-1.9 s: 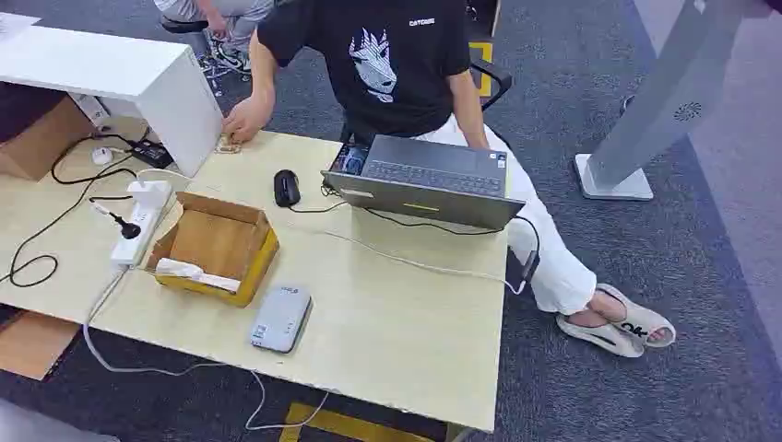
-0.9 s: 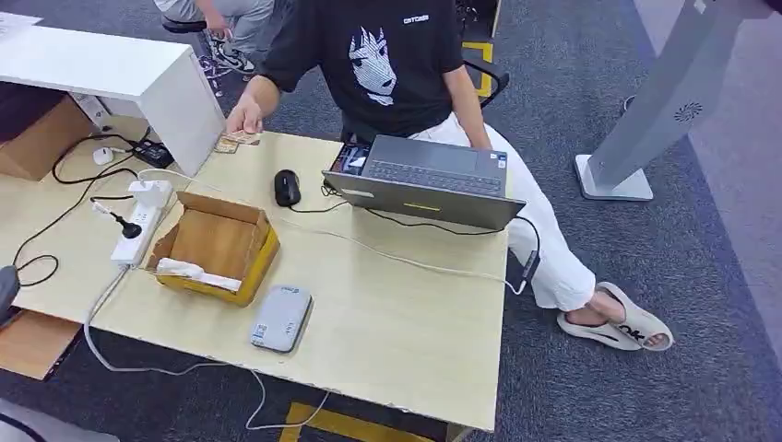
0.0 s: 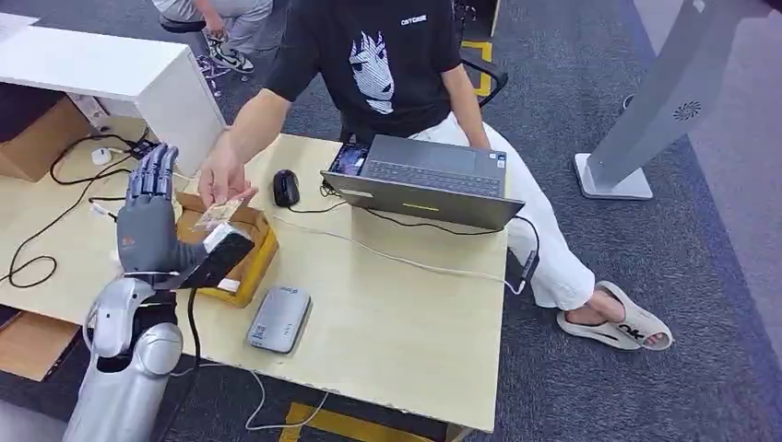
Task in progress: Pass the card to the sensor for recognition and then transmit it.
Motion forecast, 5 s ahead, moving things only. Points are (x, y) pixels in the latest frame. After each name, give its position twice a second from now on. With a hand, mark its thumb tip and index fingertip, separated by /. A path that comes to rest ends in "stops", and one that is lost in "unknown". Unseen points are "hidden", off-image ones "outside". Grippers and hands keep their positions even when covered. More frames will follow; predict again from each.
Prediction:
yellow printed card: (220, 212) (258, 221) (263, 211) (255, 248) (251, 296) (263, 307) (270, 323) (269, 327) (262, 314) (237, 220) (170, 136)
left hand (robot): (222, 242)/(174, 148) (269, 228)/(265, 186) (263, 215)/(262, 205) (257, 251)/(258, 240) (252, 296)/(257, 286) (264, 307)/(270, 296) (270, 323)/(275, 311) (267, 328)/(272, 317) (265, 317)/(269, 306) (229, 226)/(231, 214) (165, 142)/(164, 127)
hand (human) on the right: (220, 201)/(208, 205) (254, 210)/(244, 215) (268, 208)/(254, 214) (306, 174)/(296, 182) (321, 182)/(310, 189) (320, 180)/(309, 186) (322, 179)/(310, 185) (323, 178)/(310, 184) (323, 178)/(310, 184) (237, 159)/(221, 168) (169, 132)/(170, 144)

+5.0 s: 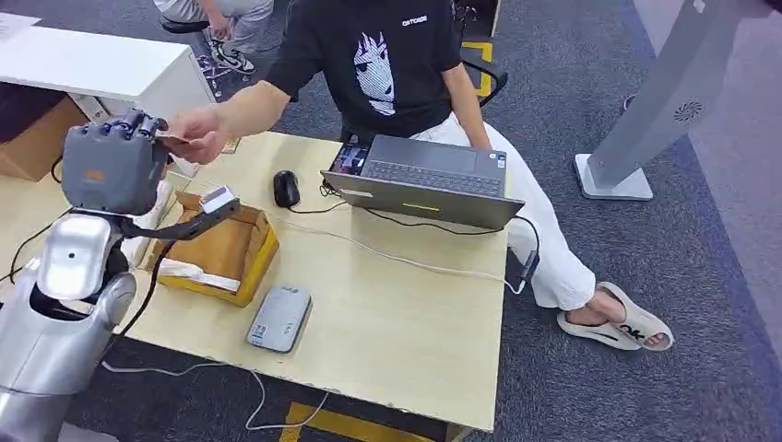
yellow printed card: (170, 136) (243, 143) (316, 150) stops
yellow printed card: hidden hidden hidden hidden hidden hidden hidden hidden (205, 294) (204, 293) (191, 259)
left hand (robot): (165, 142)/(164, 127) (172, 197)/(170, 148) (178, 252)/(177, 170) (149, 281)/(153, 203) (149, 304)/(156, 229) (181, 310)/(189, 238) (192, 306)/(200, 246) (192, 302)/(198, 267) (192, 298)/(196, 284) (193, 295)/(198, 282) (183, 257)/(186, 244)
hand (human) on the right: (169, 132)/(170, 144) (241, 140)/(238, 153) (314, 149)/(305, 162) (290, 170)/(280, 179) (275, 179)/(265, 187) (259, 185)/(240, 194) (239, 200)/(205, 210) (238, 206)/(206, 217) (236, 212)/(207, 223) (232, 204)/(204, 220) (205, 182)/(180, 197)

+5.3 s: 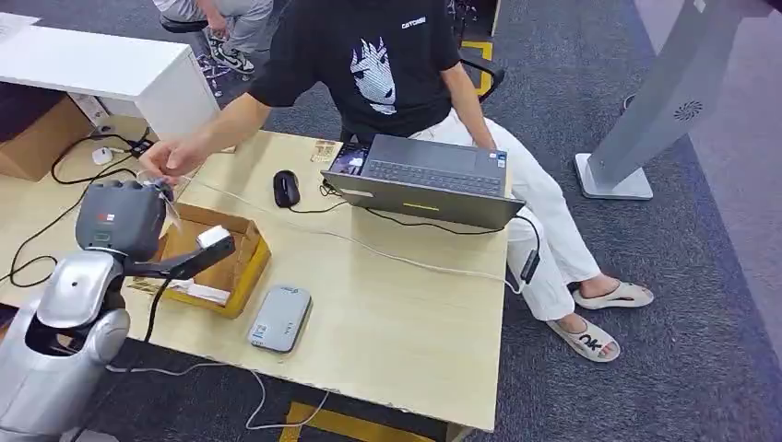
yellow printed card: (170, 209) (155, 176) (183, 154) (263, 142) (308, 151) (319, 69) (328, 8) (327, 2) (326, 2) hidden (193, 233)
left hand (robot): (164, 204)/(167, 190) (142, 170)/(144, 157) (148, 170)/(136, 128) (159, 192)/(122, 107) (133, 237)/(53, 159) outside outside outside outside outside outside
hand (human) on the right: (169, 167)/(148, 172) (158, 166)/(141, 162) (185, 152)/(172, 150) (266, 139)/(256, 147) (307, 147)/(302, 158) (321, 73)/(314, 74) (331, 18)/(324, 12) (330, 12)/(324, 5) (331, 13)/(325, 5) (321, 7)/(311, 1) (243, 139)/(228, 142)

